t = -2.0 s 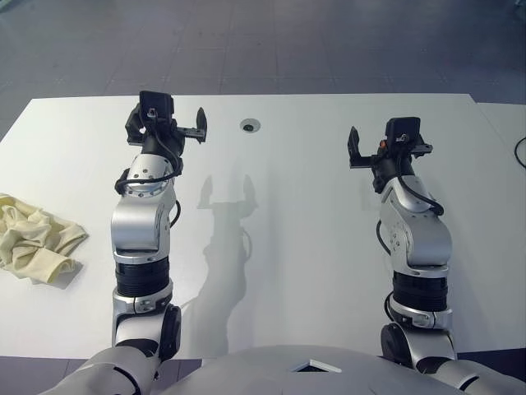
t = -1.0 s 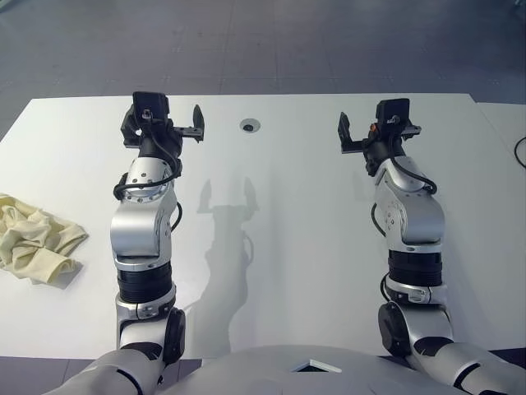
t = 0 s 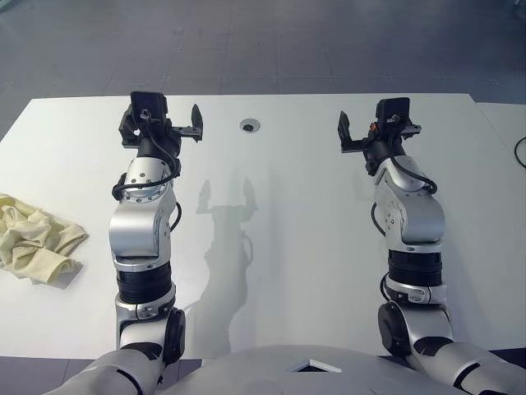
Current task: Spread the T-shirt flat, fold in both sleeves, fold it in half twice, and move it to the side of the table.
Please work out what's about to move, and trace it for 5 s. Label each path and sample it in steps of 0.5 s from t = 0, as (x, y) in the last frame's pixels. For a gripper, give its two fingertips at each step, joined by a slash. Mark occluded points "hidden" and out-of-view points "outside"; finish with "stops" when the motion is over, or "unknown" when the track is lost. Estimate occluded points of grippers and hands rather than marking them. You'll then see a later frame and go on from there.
pale yellow T-shirt: (31, 239) (31, 239) (31, 239) (31, 239) (34, 235) (71, 219) (162, 209) (221, 204) (227, 203) (239, 206) (258, 212)
left gripper: (196, 104)/(132, 104) (195, 105)/(131, 105) (191, 104)/(128, 106) (166, 104)/(100, 107) (55, 180)/(19, 186) (86, 202)/(51, 206) (171, 191)/(133, 193) (191, 97)/(125, 101) (161, 52)/(96, 62) (174, 64)/(111, 70) (220, 127)/(179, 107)
right gripper: (342, 111)/(400, 105) (344, 110)/(402, 105) (336, 113)/(393, 106) (342, 112)/(400, 107) (344, 118)/(401, 114) (345, 121)/(402, 117) (346, 123)/(403, 119) (299, 133)/(348, 118) (250, 200)/(275, 169) (278, 224)/(288, 185) (302, 220)/(307, 178)

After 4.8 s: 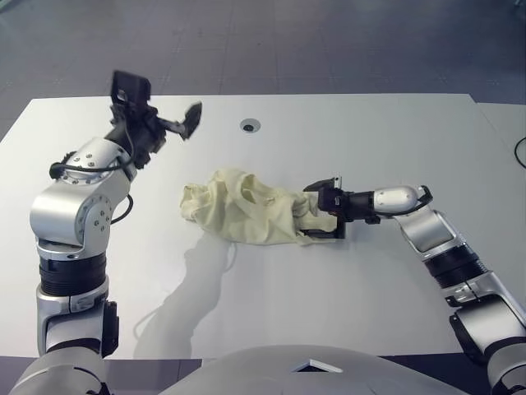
pale yellow T-shirt: (254, 211) (265, 214) (265, 214) (265, 214) (265, 214) (265, 215) (265, 216) (264, 209) (262, 202) (262, 208) (264, 215)
left gripper: (201, 102)/(148, 95) (250, 164)/(226, 125) (241, 188)/(234, 157) (250, 176)/(236, 150) (255, 184)/(242, 160) (254, 192)/(245, 177) (252, 188)/(247, 182) (254, 173)/(248, 167) (257, 156)/(250, 148) (255, 175)/(248, 166) (256, 192)/(250, 184)
right gripper: (299, 231)/(302, 190) (307, 202)/(313, 159) (286, 190)/(301, 153) (284, 192)/(299, 156) (281, 190)/(298, 156) (282, 189)/(299, 155) (298, 185)/(320, 160) (303, 188)/(324, 166) (304, 193)/(321, 172) (295, 196)/(312, 177) (288, 193)/(304, 173)

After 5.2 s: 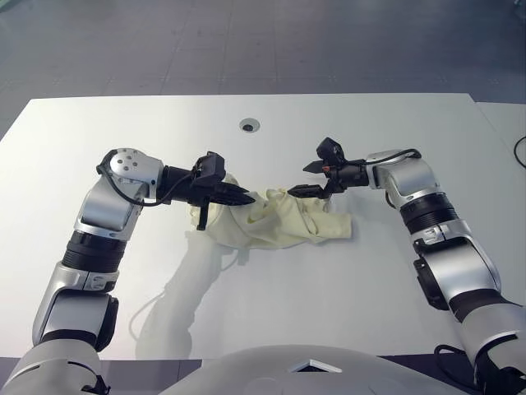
pale yellow T-shirt: (265, 219) (267, 220) (268, 221) (268, 221) (275, 220) (271, 194) (270, 187) (270, 186) (268, 175) (265, 148) (258, 109)
left gripper: (256, 201)/(250, 193) (259, 209)/(253, 201) (262, 218)/(256, 210) (264, 223)/(258, 215) (248, 202)/(242, 195) (234, 162)/(225, 156) (232, 147)/(223, 141) (233, 139)/(225, 134) (229, 120)/(221, 115) (215, 84)/(209, 80) (200, 37)/(195, 35)
right gripper: (287, 192)/(302, 170) (285, 200)/(293, 177) (283, 207)/(285, 184) (283, 208)/(283, 198) (292, 203)/(296, 198) (302, 156)/(310, 150) (304, 144)/(312, 137) (303, 143)/(311, 136) (303, 123)/(311, 116) (304, 75)/(311, 69) (309, 33)/(315, 31)

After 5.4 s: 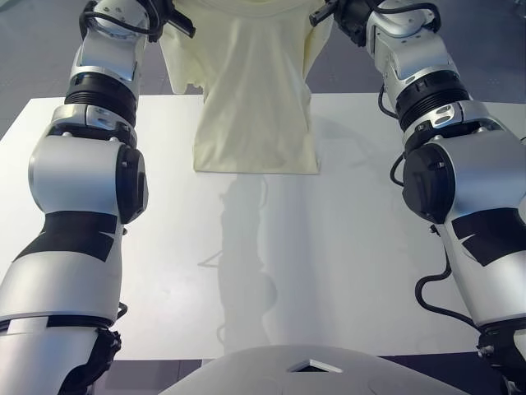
pale yellow T-shirt: (252, 78) (256, 80) (256, 105) (259, 165) (260, 191) (263, 145) (260, 140) (258, 135) (258, 139) (263, 182) (265, 219)
left gripper: (189, 0)/(184, 0) (198, 0)/(192, 0) (206, 39)/(199, 32) (210, 138)/(206, 131) (211, 164)/(206, 156) (218, 70)/(213, 62) (218, 81)/(213, 74) (217, 92)/(213, 85) (218, 120)/(214, 114) (222, 215)/(220, 209) (223, 295)/(221, 288)
right gripper: (312, 0)/(318, 0) (313, 0)/(319, 0) (315, 54)/(323, 46) (328, 132)/(333, 122) (329, 162)/(333, 153) (315, 86)/(321, 78) (313, 96)/(319, 88) (312, 107)/(317, 99) (313, 133)/(317, 125) (323, 221)/(324, 213) (326, 290)/(325, 283)

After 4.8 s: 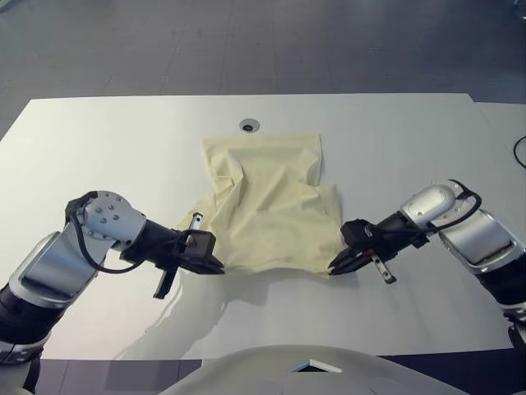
pale yellow T-shirt: (266, 207) (262, 229) (262, 233) (262, 233) (262, 233) (262, 233) (264, 233) (268, 229) (272, 225) stops
left gripper: (225, 272)/(224, 267) (219, 310)/(220, 301) (203, 253)/(198, 226) (187, 242)/(158, 232) (186, 242)/(162, 238) (189, 240)/(178, 238) (190, 239)/(182, 238) (184, 234)/(177, 233) (179, 230)/(172, 228) (171, 224)/(165, 223) (176, 225)/(169, 224)
right gripper: (329, 274)/(329, 267) (323, 304)/(320, 294) (341, 276)/(338, 247) (342, 221)/(365, 199) (339, 201)/(369, 183) (336, 190)/(367, 174) (318, 151)/(355, 138) (329, 153)/(365, 139) (339, 156)/(374, 139) (346, 147)/(384, 132) (372, 123)/(421, 115)

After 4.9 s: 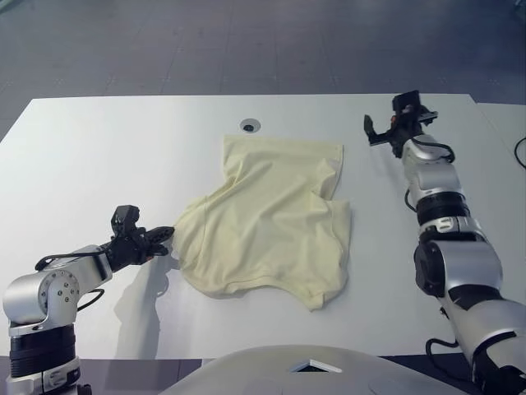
left gripper: (175, 230)/(168, 228) (178, 208)/(170, 207) (200, 206)/(182, 203) (222, 204)/(194, 199) (237, 206)/(203, 198) (241, 211)/(207, 204) (246, 217)/(211, 210) (247, 217)/(212, 211) (247, 217)/(213, 211) (247, 217)/(214, 211) (248, 231)/(214, 221)
right gripper: (367, 114)/(413, 105) (394, 156)/(454, 155) (365, 186)/(404, 185) (336, 216)/(354, 215) (317, 233)/(323, 232) (313, 228)/(319, 226) (308, 224)/(315, 221) (303, 219)/(311, 215) (315, 216)/(322, 214) (326, 214)/(332, 213) (318, 210)/(325, 208)

